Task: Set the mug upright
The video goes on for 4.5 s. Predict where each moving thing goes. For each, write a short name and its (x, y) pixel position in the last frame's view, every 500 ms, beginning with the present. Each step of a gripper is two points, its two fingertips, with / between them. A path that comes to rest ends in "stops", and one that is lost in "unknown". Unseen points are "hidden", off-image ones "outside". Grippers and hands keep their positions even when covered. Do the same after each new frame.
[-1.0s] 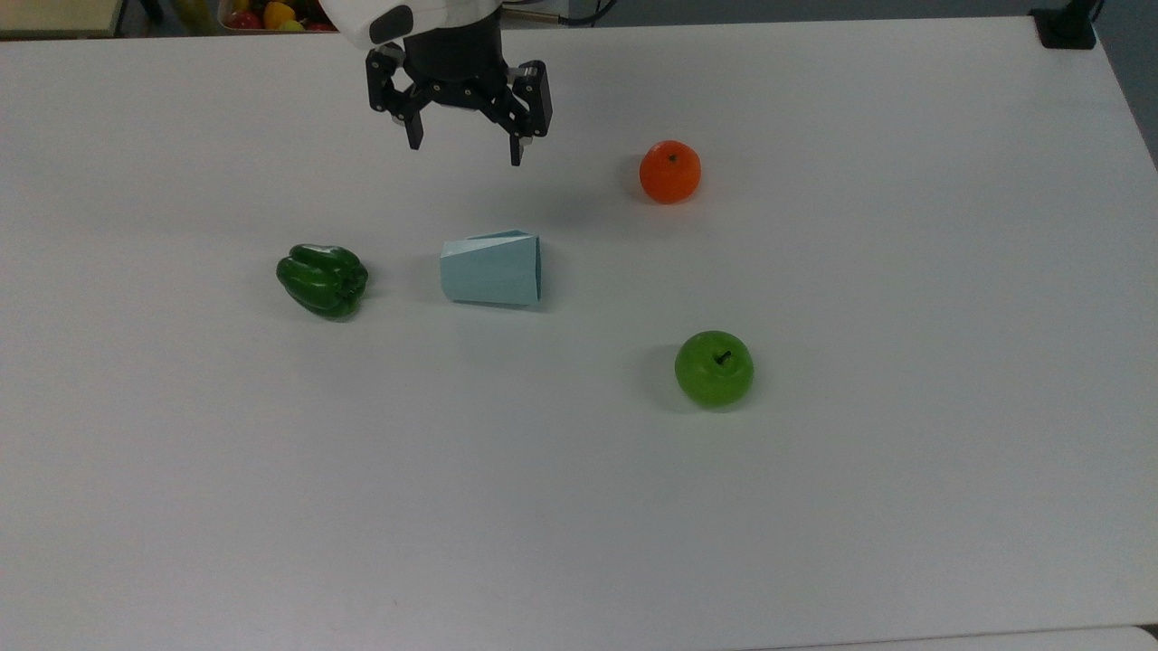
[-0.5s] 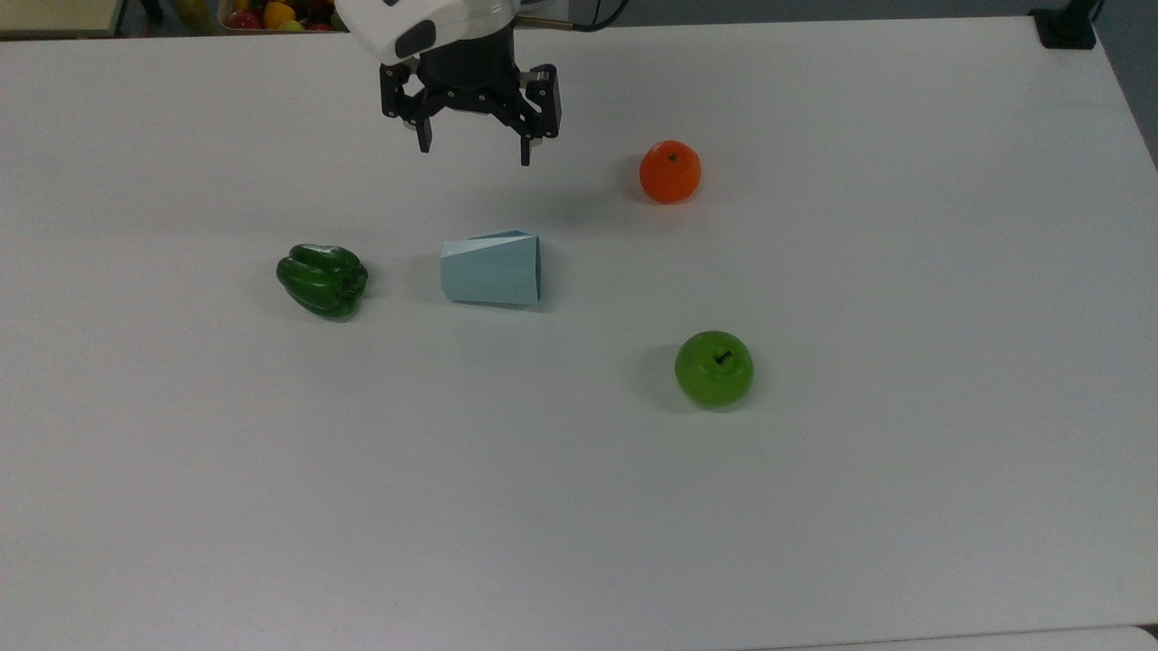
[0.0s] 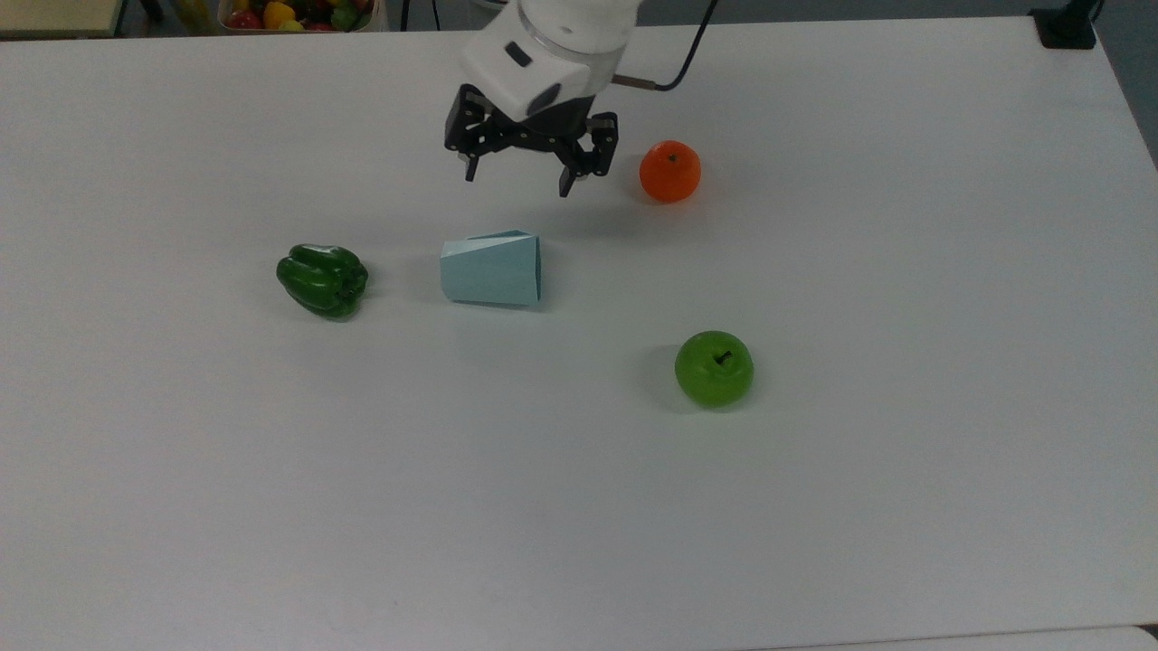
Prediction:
light blue hexagonal mug: (492, 269) (492, 269) (491, 269) (485, 267) (542, 258) (552, 244) (554, 252) (557, 266) stops
gripper: (472, 175)/(558, 190) (502, 224)/(572, 241) (498, 247)/(535, 256) (492, 249)/(503, 252) (520, 240)/(524, 240) (513, 234)/(516, 234) (515, 245)/(518, 245) (503, 255)/(529, 254) (461, 225)/(549, 224) (387, 129)/(481, 135)

